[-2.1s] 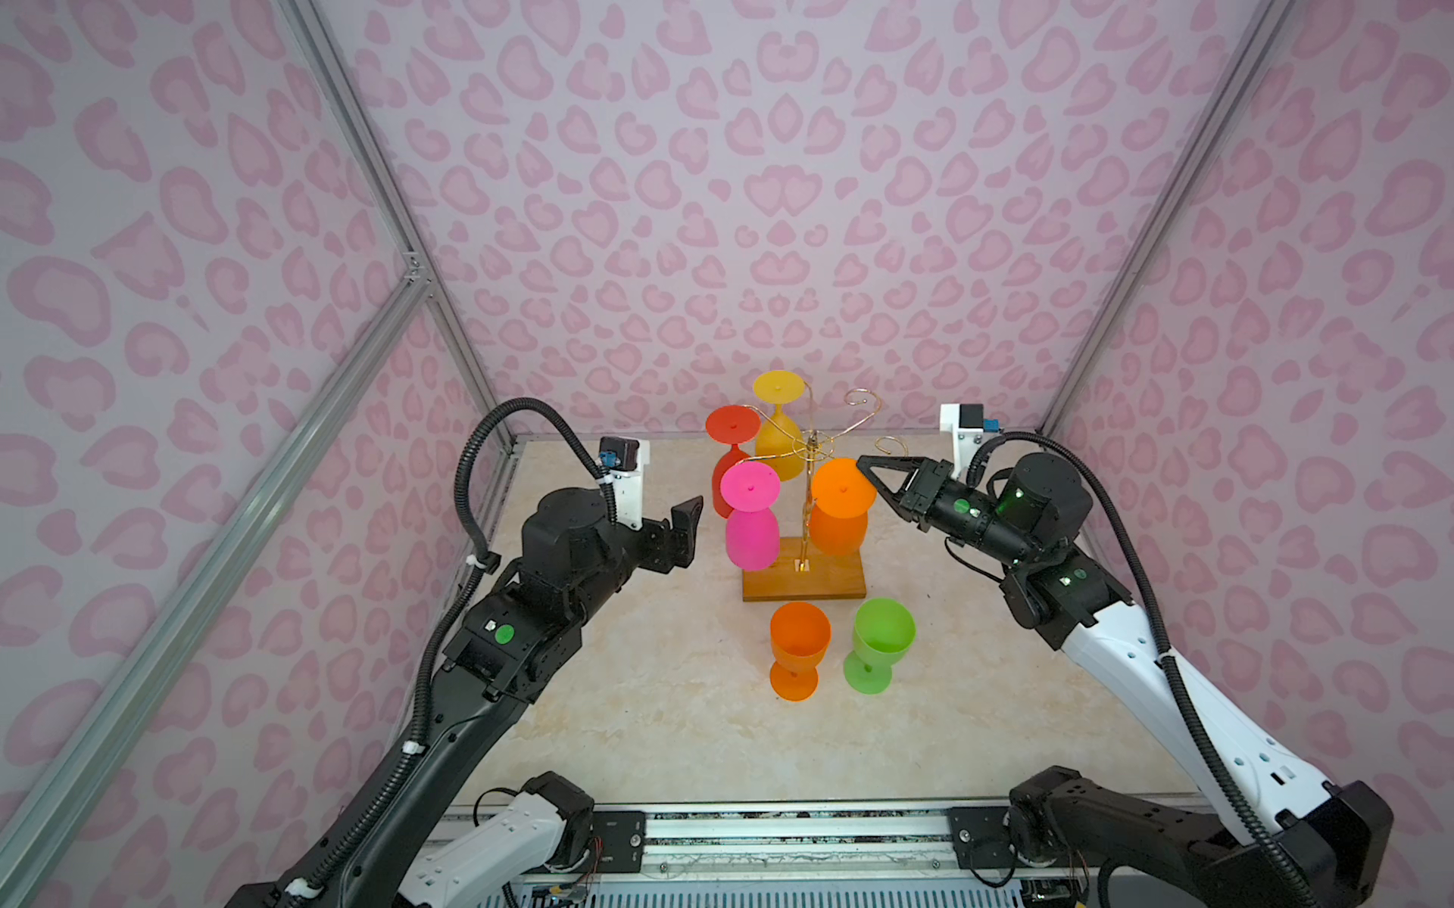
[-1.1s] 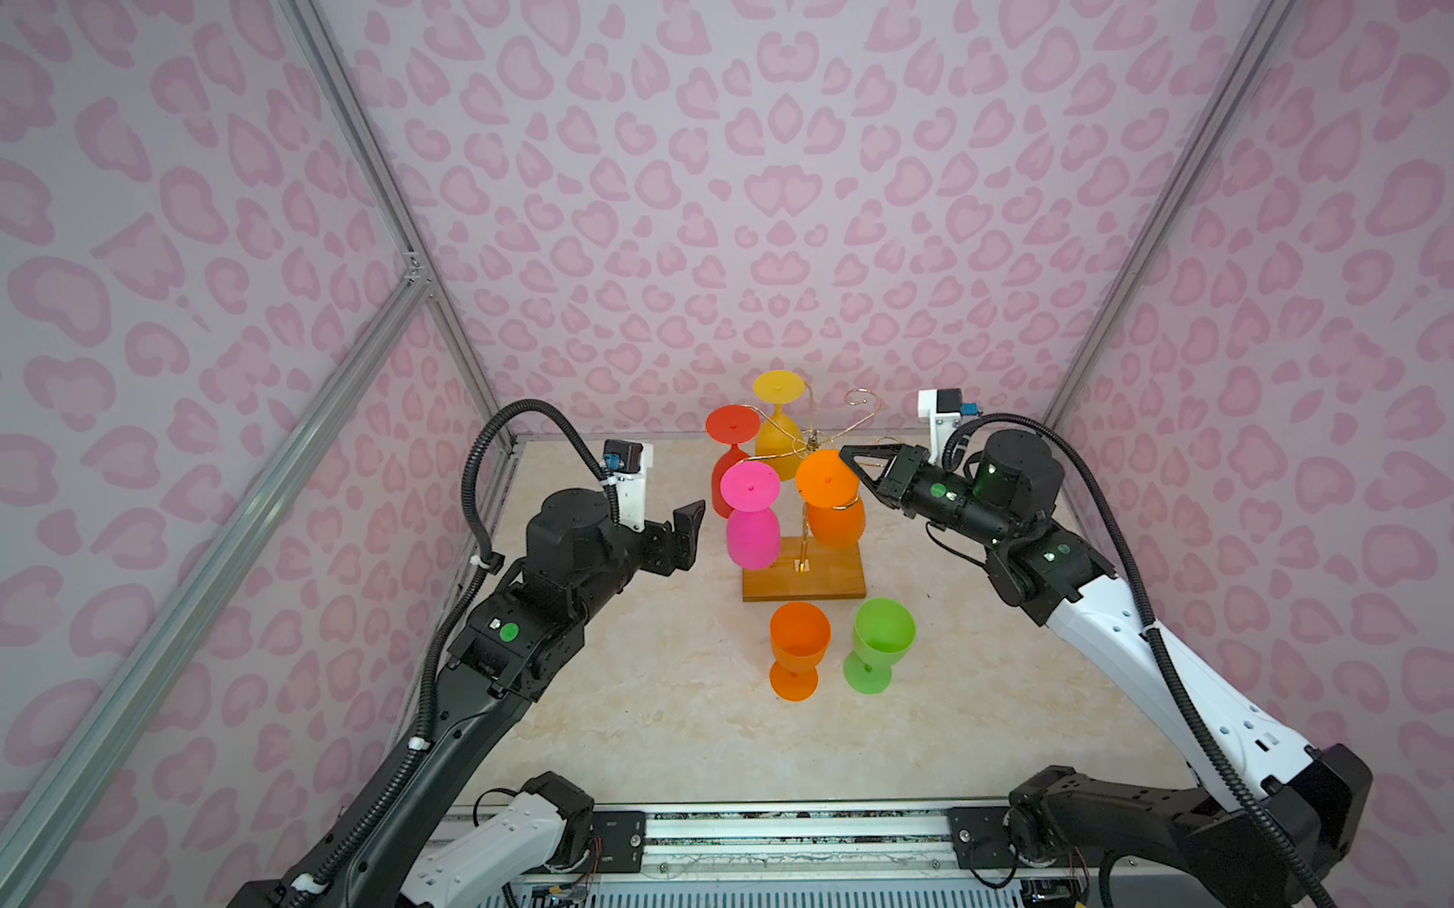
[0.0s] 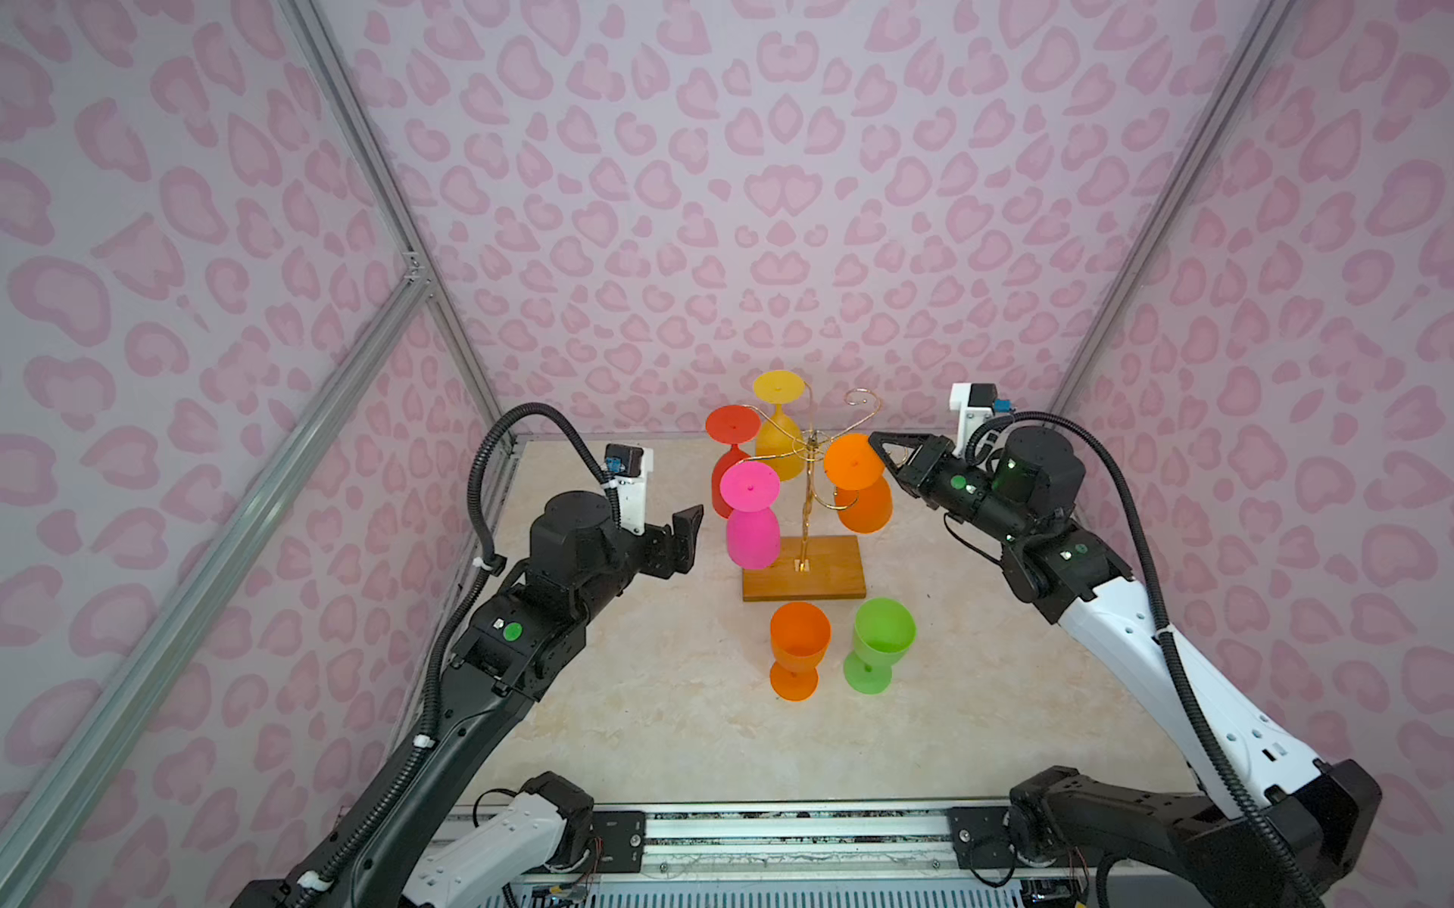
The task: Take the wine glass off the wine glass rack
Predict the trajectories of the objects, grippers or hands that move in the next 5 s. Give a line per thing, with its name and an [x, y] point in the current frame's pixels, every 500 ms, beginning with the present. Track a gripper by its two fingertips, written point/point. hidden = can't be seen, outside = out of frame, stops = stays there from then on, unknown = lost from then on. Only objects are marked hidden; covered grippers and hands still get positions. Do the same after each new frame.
orange wine glass: [859, 488] [906, 493] [970, 474] [950, 426] [884, 399] [838, 389] [816, 387] [808, 390] [807, 396] [797, 405] [758, 446]
robot's left gripper: [643, 496]/[700, 508] [647, 495]/[704, 506] [665, 462]/[720, 475] [700, 421]/[736, 432] [746, 405]/[761, 414] [756, 401]/[765, 413] [770, 408]/[778, 417] [778, 413]/[782, 419] [778, 416]/[779, 420] [774, 418]/[774, 420] [736, 465]/[736, 467]
robot's right gripper: [871, 437]/[871, 438] [928, 443]/[928, 443] [1002, 430]/[1002, 430] [1008, 389]/[1008, 389] [936, 363]/[936, 363] [905, 356]/[904, 356] [891, 355]/[891, 355] [894, 355]/[893, 355] [904, 355]/[903, 356] [905, 362]/[898, 365] [954, 366]/[945, 371]

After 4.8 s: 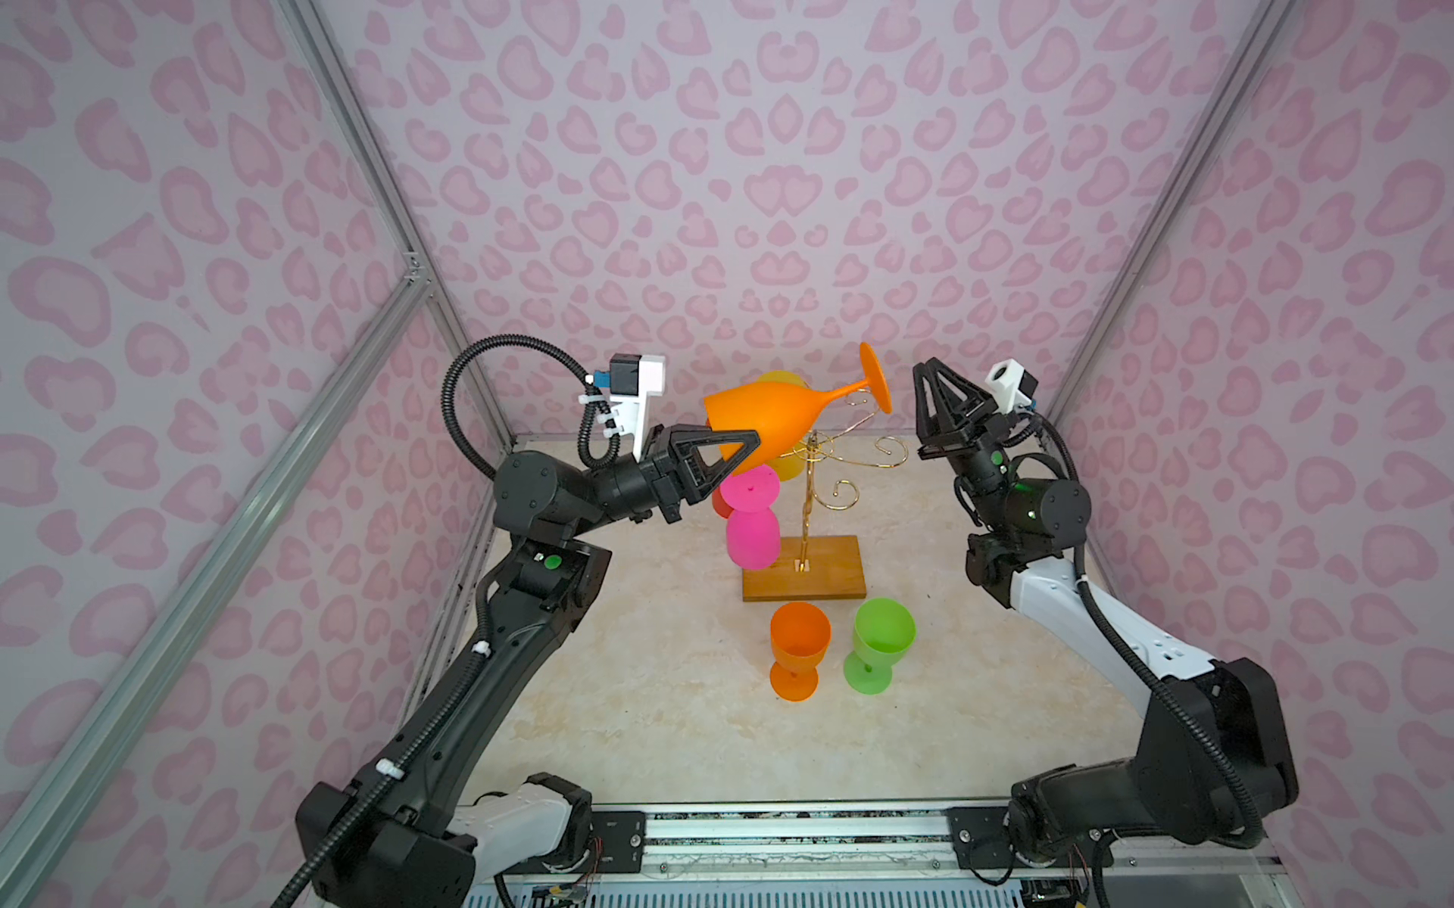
orange wine glass: [782, 411] [722, 499] [685, 569] [661, 617] [667, 634] [685, 642] [692, 645] stops
robot's left gripper: [757, 436]/[757, 437] [708, 525]/[710, 527] [678, 598]/[680, 600] [673, 623]/[676, 624] [692, 642]/[695, 643] [701, 646]/[705, 647] [700, 637]/[718, 641] [685, 586]/[726, 593] [693, 517]/[727, 509] [717, 498]/[736, 483] [729, 495]/[743, 483]
robot's right gripper: [931, 361]/[921, 365] [967, 379]/[962, 384] [980, 395]/[982, 402] [974, 397]/[977, 404] [967, 403]/[970, 410] [967, 409]/[971, 415] [970, 410]/[974, 417] [972, 411]/[976, 418] stops

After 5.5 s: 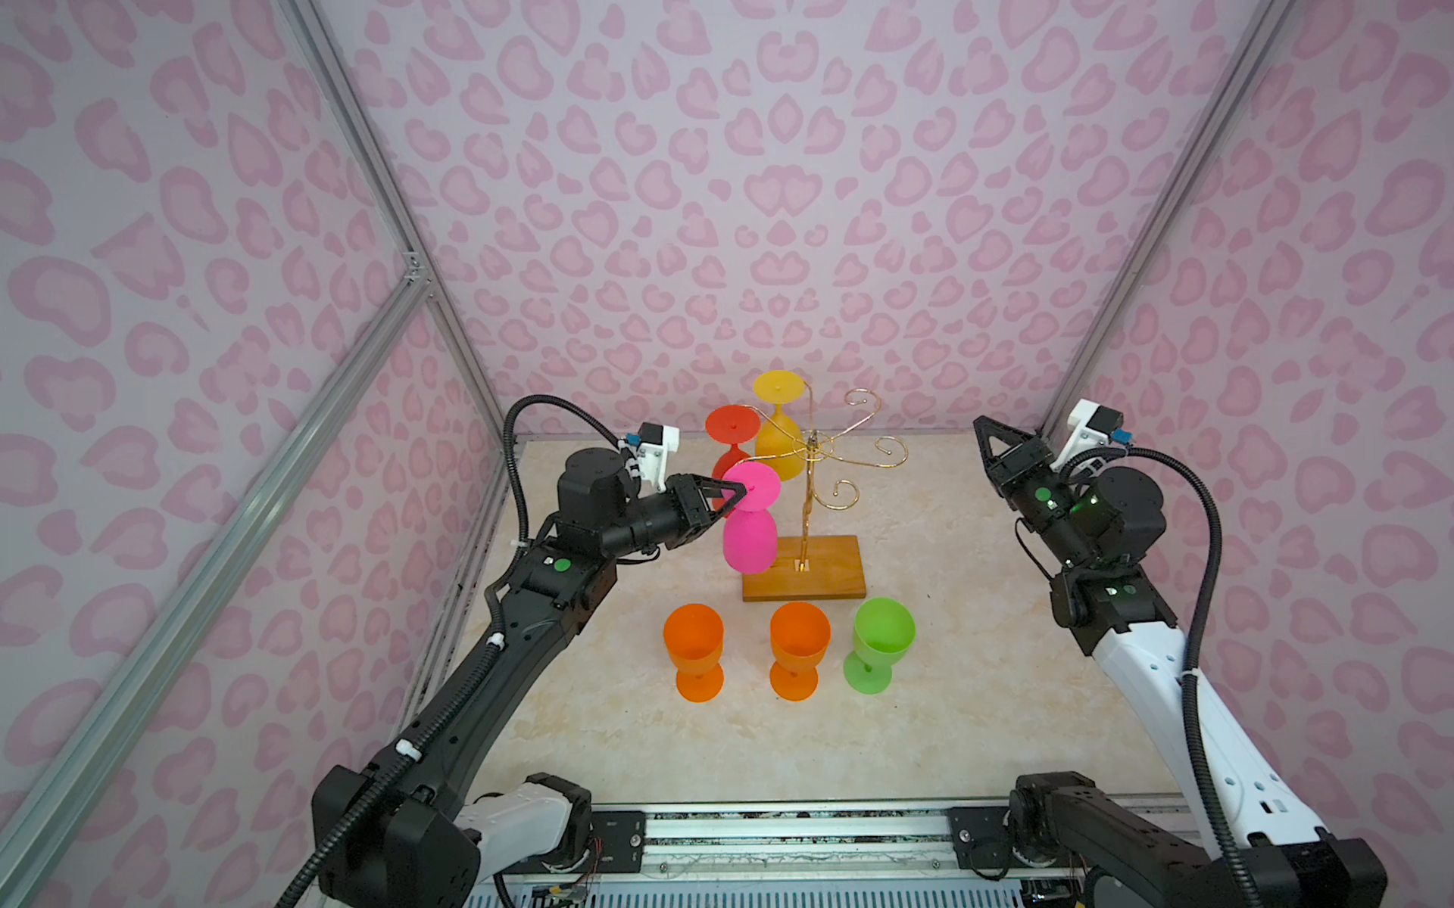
pink wine glass: [750, 522] [742, 514] [739, 504] [740, 502] [741, 502] [742, 502] [739, 500] [746, 491] [769, 492] [774, 522] [773, 531]
robot's left gripper: [738, 495]/[744, 489] [739, 495]/[742, 493] [739, 491]/[741, 490] [738, 488]/[739, 486] [734, 484]/[734, 483] [732, 482]/[733, 480] [728, 479]/[729, 478] [734, 464]/[734, 462] [761, 467]/[762, 465] [769, 500]/[770, 498] [756, 520]/[757, 519]

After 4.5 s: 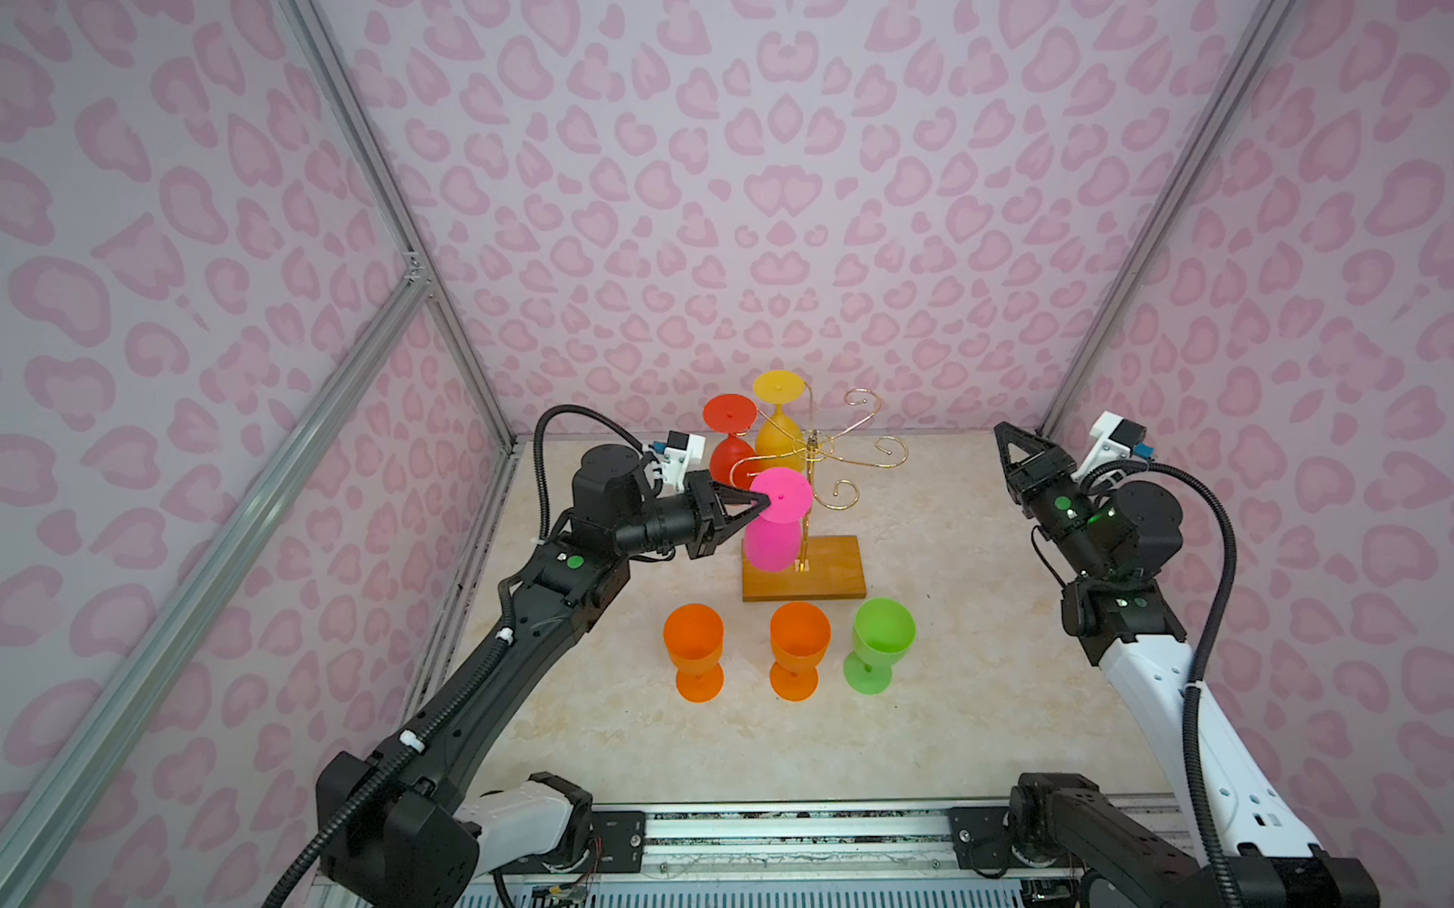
pink wine glass: [775, 524] [772, 531] [782, 494] [799, 448] [817, 401] [826, 385] [830, 386] [837, 386] [850, 394] [916, 381] [961, 418]
robot's left gripper: [768, 502]/[769, 501] [756, 520]/[756, 519] [750, 494]/[750, 493] [748, 436]/[748, 436] [768, 393]/[767, 393] [770, 391]/[768, 390] [767, 385]/[764, 384] [762, 375]/[756, 372] [768, 375]/[753, 368] [789, 399]/[763, 385] [798, 407]/[779, 398]
robot's right gripper: [1000, 425]/[1002, 433] [999, 425]/[1001, 434] [993, 422]/[995, 430] [940, 397]/[938, 402] [888, 403]/[883, 402] [869, 410]/[866, 409] [873, 412]/[871, 409] [882, 419]/[881, 417] [891, 423]/[891, 422] [935, 397]/[935, 397] [989, 421]/[990, 421]

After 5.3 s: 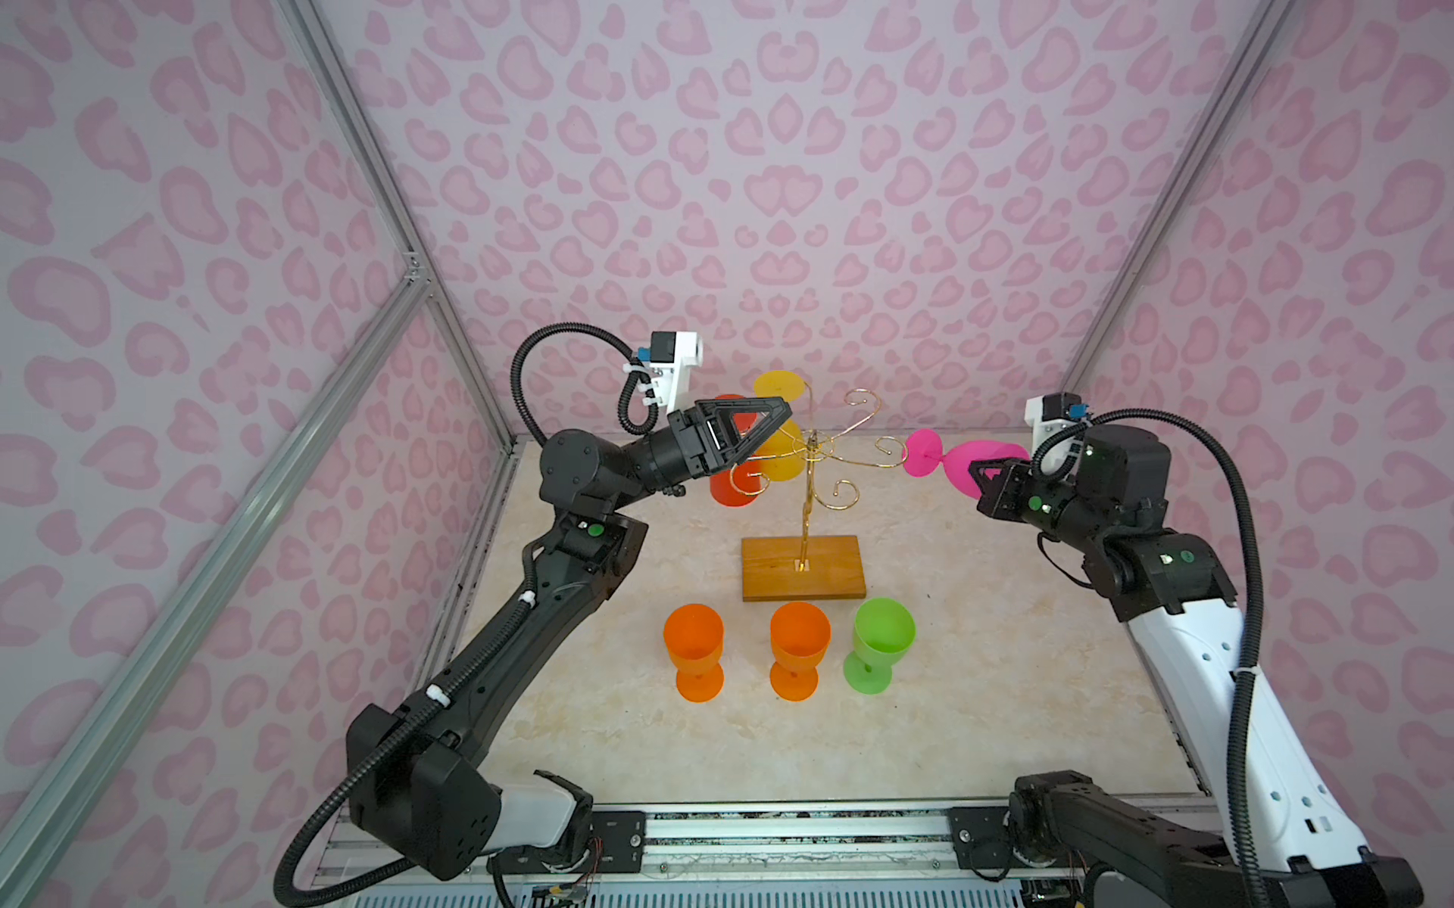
pink wine glass: [972, 468] [951, 540] [943, 567] [937, 582] stops
robot's left gripper: [788, 408]/[783, 405] [758, 416]/[767, 415] [755, 418]/[764, 416] [754, 419]/[764, 417] [754, 419]/[764, 418] [730, 418]/[741, 412] [706, 432]/[720, 417] [711, 427]/[724, 413] [716, 416]/[725, 407] stops
robot's right gripper: [970, 466]/[971, 466] [932, 536]/[932, 536] [928, 565]/[928, 565] [917, 582]/[918, 582] [907, 587]/[922, 582] [915, 559]/[934, 555] [973, 522]/[994, 524] [1005, 510]/[1028, 515] stops

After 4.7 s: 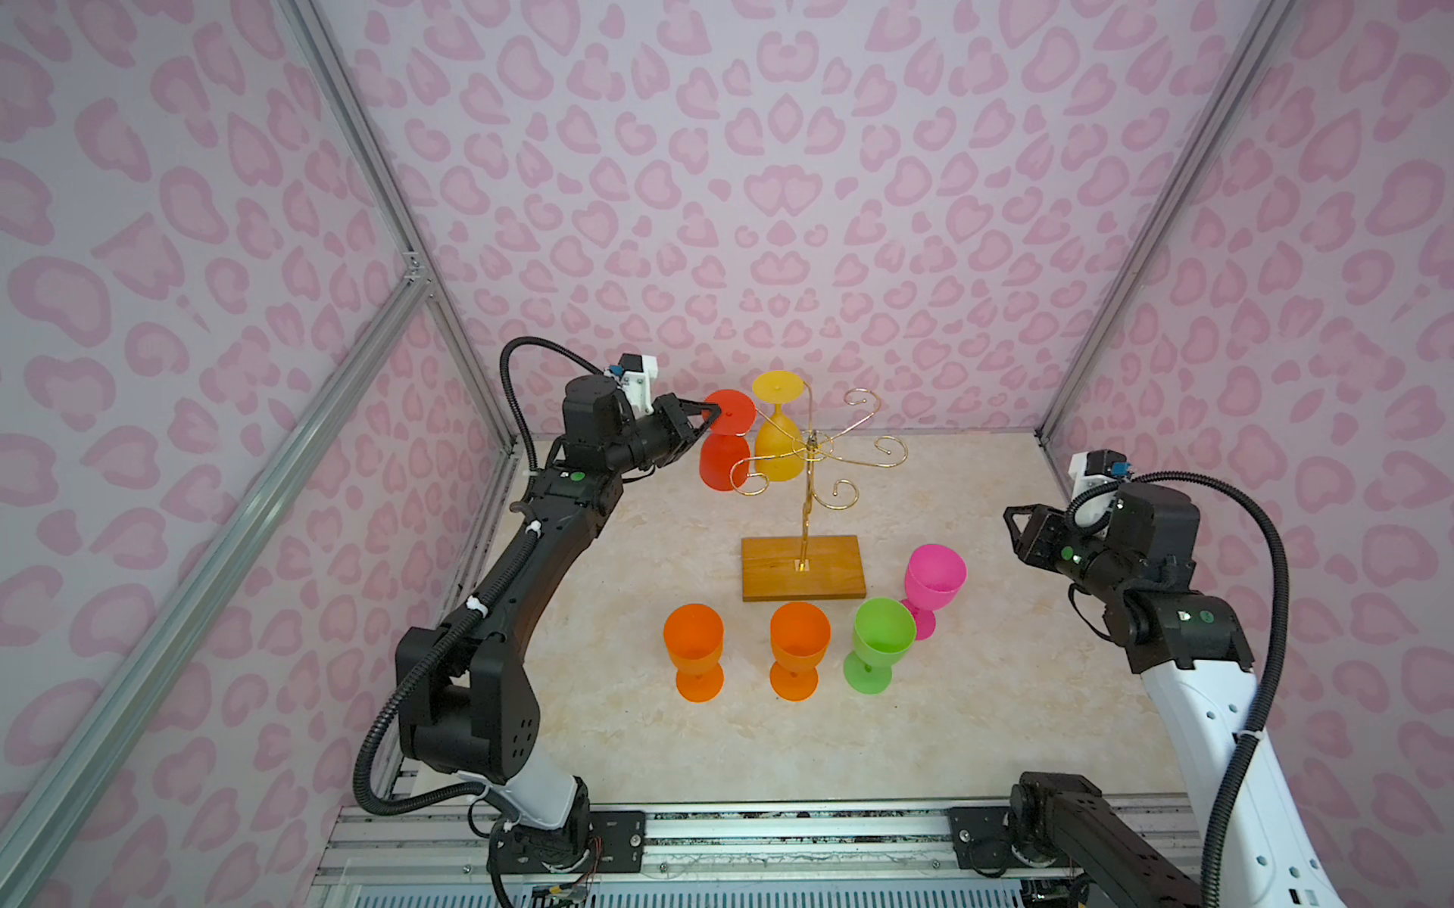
red wine glass: [727, 445] [718, 436] [722, 434] [732, 427] [750, 436] [747, 444] [736, 453] [711, 463] [696, 431] [748, 397] [825, 397]
robot's left gripper: [716, 412]/[719, 408] [717, 404]/[718, 403] [719, 400]/[720, 399] [728, 396]/[729, 395] [744, 407]/[745, 406] [744, 418]/[745, 416] [738, 430]/[739, 428] [709, 438]/[711, 437] [672, 416]/[673, 416] [720, 388]/[720, 388] [775, 381]/[774, 380]
robot's right gripper: [1007, 511]/[1028, 518] [1007, 511]/[1028, 518] [1005, 511]/[1026, 518] [1003, 510]/[1024, 517] [1002, 510]/[1022, 517] [1001, 509]/[1021, 516] [1002, 508]/[1021, 515] [1003, 506]/[1022, 513] [976, 481]/[991, 487] [914, 444]/[924, 443] [905, 425]/[905, 421]

